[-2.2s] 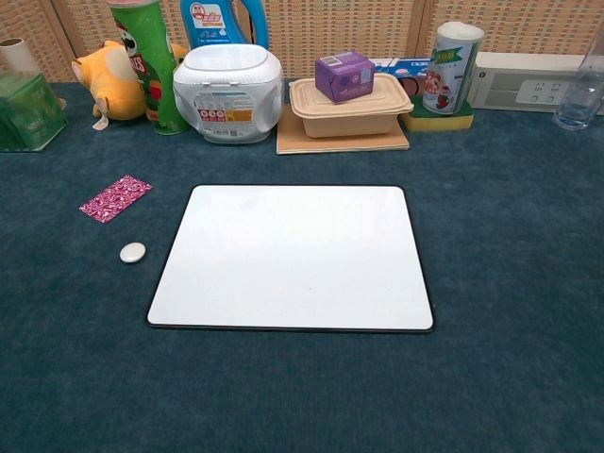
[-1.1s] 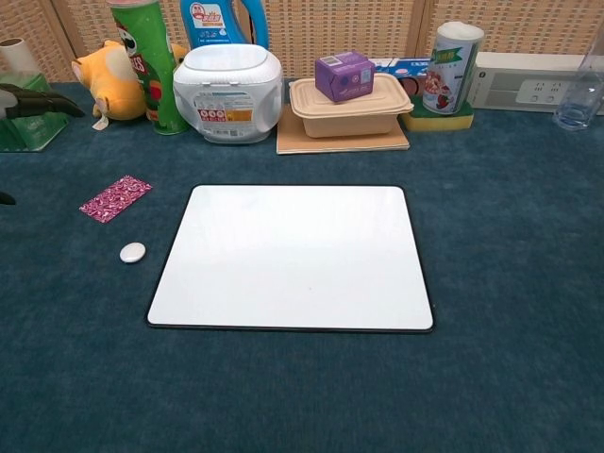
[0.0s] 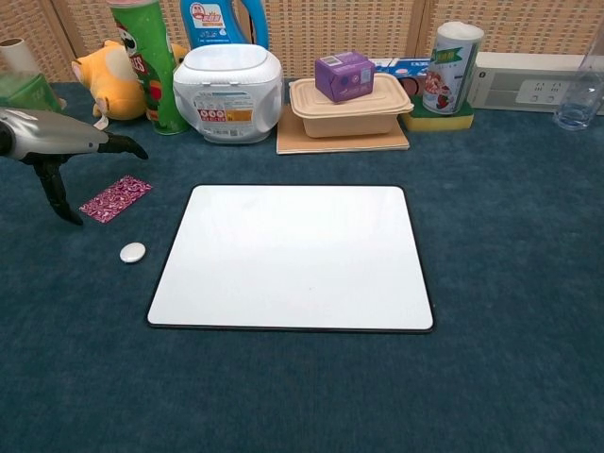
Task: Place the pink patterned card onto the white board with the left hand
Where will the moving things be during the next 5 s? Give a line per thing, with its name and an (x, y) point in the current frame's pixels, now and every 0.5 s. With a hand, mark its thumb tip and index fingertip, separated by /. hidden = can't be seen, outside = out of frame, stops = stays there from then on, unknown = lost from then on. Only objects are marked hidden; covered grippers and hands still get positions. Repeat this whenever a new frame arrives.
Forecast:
pink patterned card: (116, 198) (116, 198) (116, 198) (117, 198) (118, 198) (118, 198) (119, 197) (132, 190) (170, 185) (241, 199) (299, 228)
left robot hand: (81, 224)/(147, 158) (84, 227)/(149, 164) (84, 225)/(141, 176) (87, 221)/(140, 176) (90, 216)/(138, 176) (90, 216)/(137, 176) (89, 212)/(133, 174) (100, 196)/(129, 169) (141, 186)/(159, 164) (210, 200)/(234, 176) (265, 230)/(302, 195)

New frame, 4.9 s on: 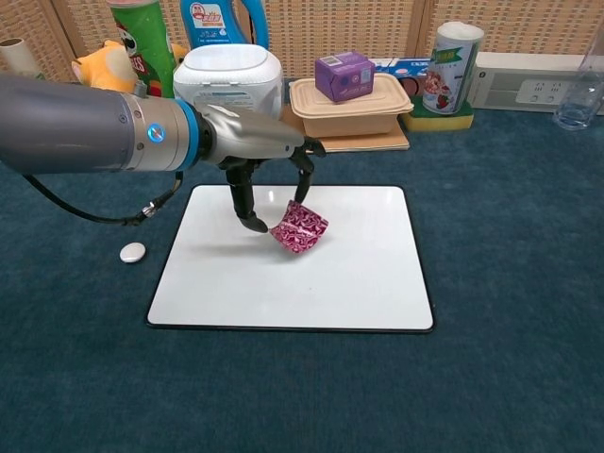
round white magnet: (133, 252) (133, 252) (133, 252) (133, 252) (133, 252) (132, 253) (131, 253) (142, 232) (213, 213) (273, 220) (291, 226)
left robot hand: (266, 230)/(297, 202) (261, 230)/(319, 169) (178, 234)/(232, 181) (129, 252)/(171, 211) (121, 266)/(154, 233) (120, 269)/(147, 240) (121, 264)/(138, 243) (131, 244)/(149, 222) (203, 224)/(219, 203) (264, 229)/(280, 207) (277, 233)/(304, 194)

